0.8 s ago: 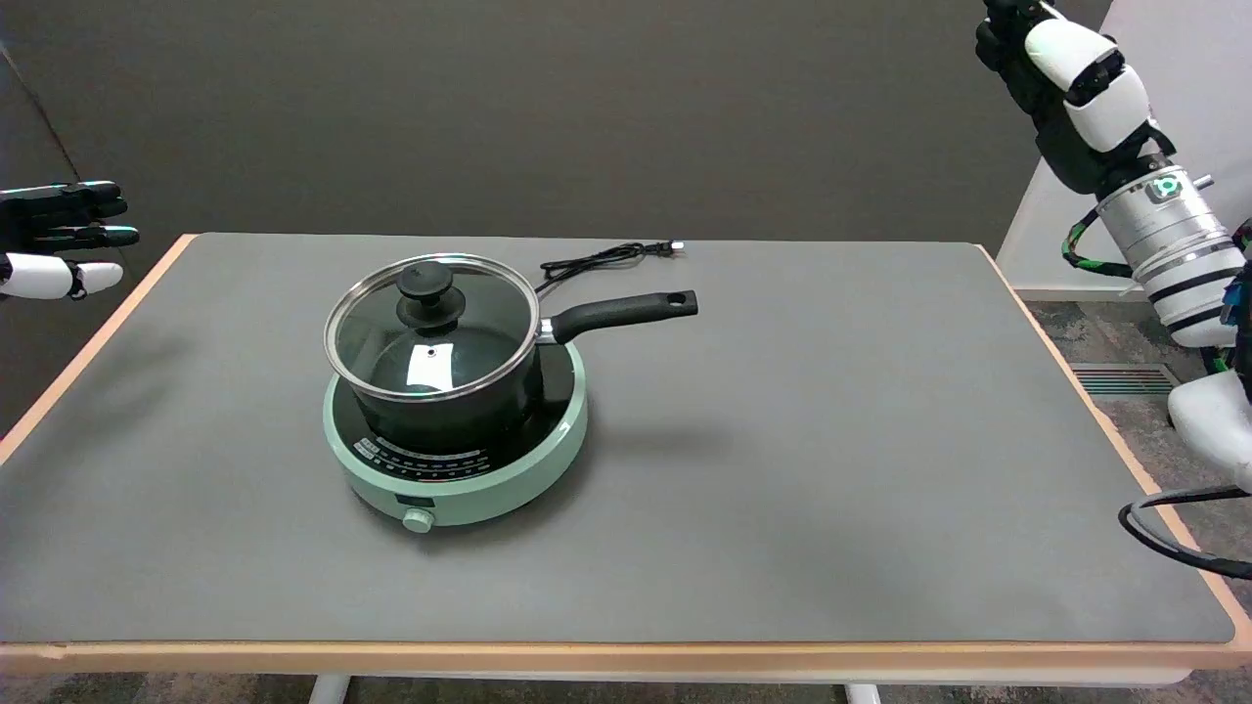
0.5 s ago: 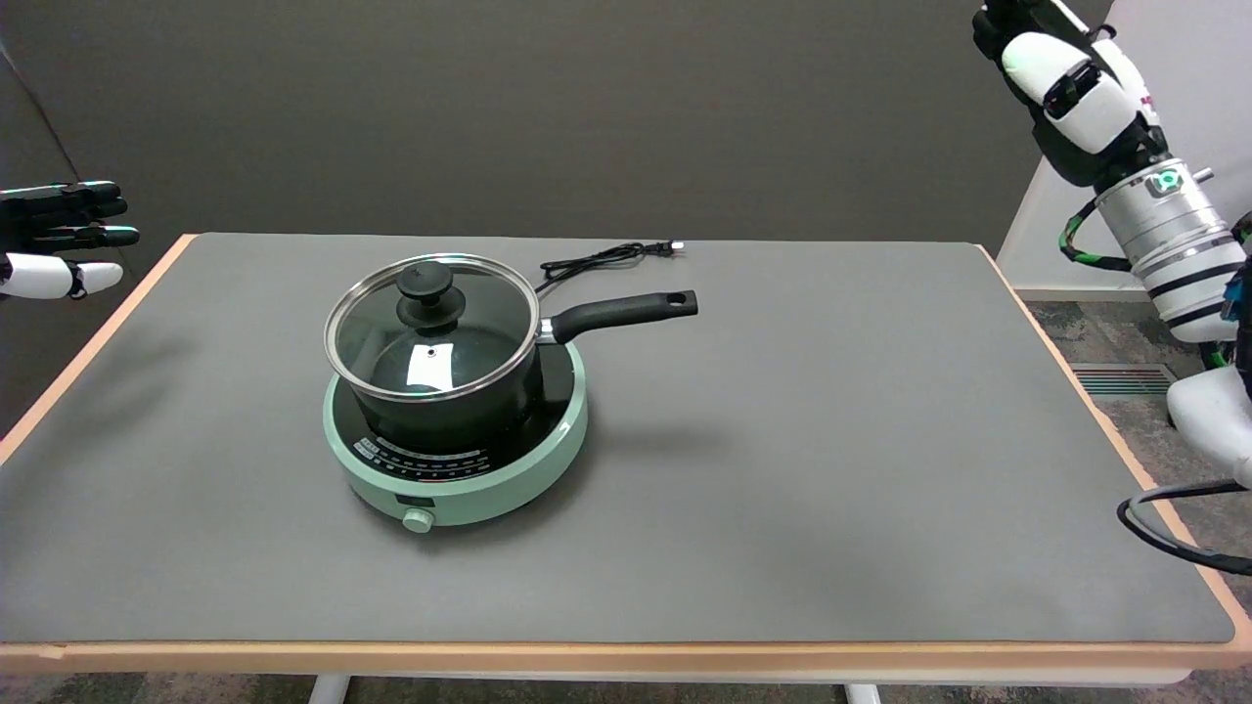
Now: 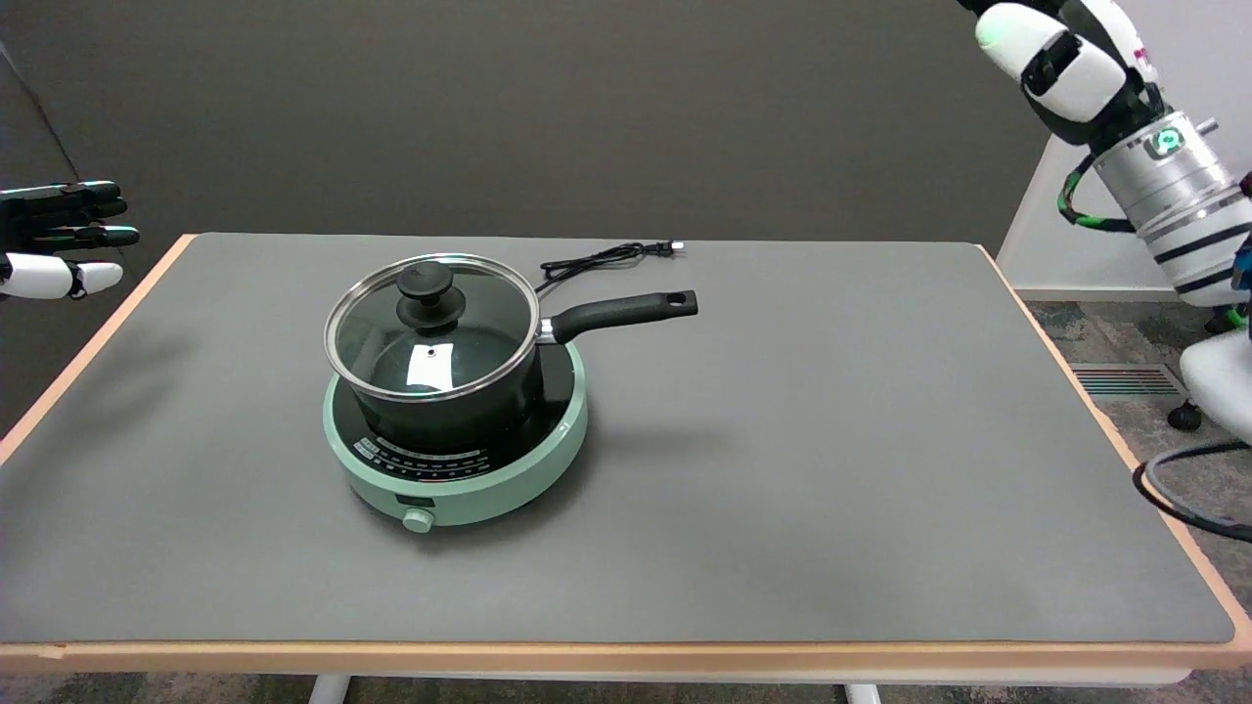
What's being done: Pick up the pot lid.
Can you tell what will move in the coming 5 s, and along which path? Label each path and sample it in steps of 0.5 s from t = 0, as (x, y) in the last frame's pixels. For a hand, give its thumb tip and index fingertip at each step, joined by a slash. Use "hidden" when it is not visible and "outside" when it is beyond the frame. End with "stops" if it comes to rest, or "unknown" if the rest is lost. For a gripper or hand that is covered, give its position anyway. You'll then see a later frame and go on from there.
right robot hand: (980, 25)/(951, 0) (890, 4)/(873, 0) (686, 47)/(644, 0) (487, 98)/(405, 0) (356, 209)/(219, 65) (299, 280)/(153, 176) (319, 311)/(195, 238) (370, 317)/(264, 257) (413, 317)/(313, 258) (431, 317)/(338, 263) (444, 317)/(359, 270)

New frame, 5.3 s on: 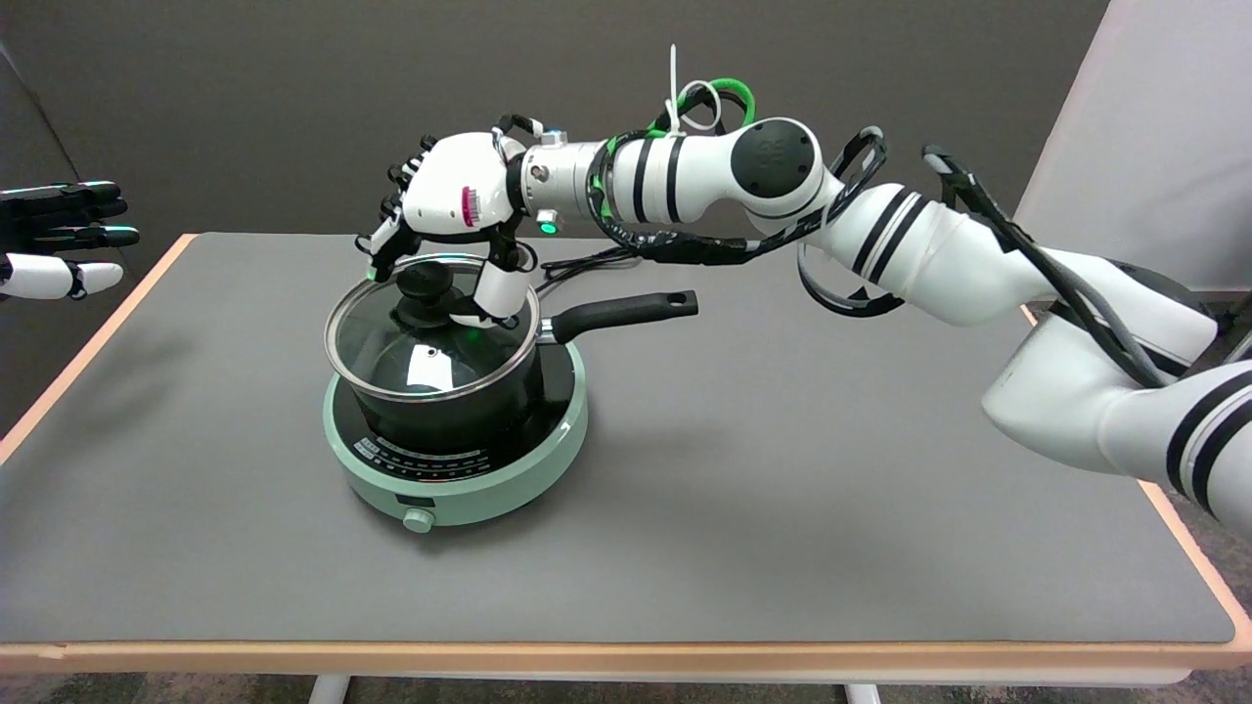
glass pot lid with black knob: (432, 325) (432, 325) (434, 325) (434, 325) (429, 320) (424, 316) (412, 296) (399, 271) (386, 247) (435, 187) (540, 126)
right robot hand: (452, 317)/(372, 274) (454, 313)/(389, 280) (448, 307)/(393, 280) (444, 313)/(391, 282) (442, 315)/(390, 278) (441, 316)/(389, 274) (433, 299)/(383, 254) (425, 277)/(375, 229) (416, 255)/(367, 204) (476, 190)/(413, 149) (579, 126)/(518, 83)

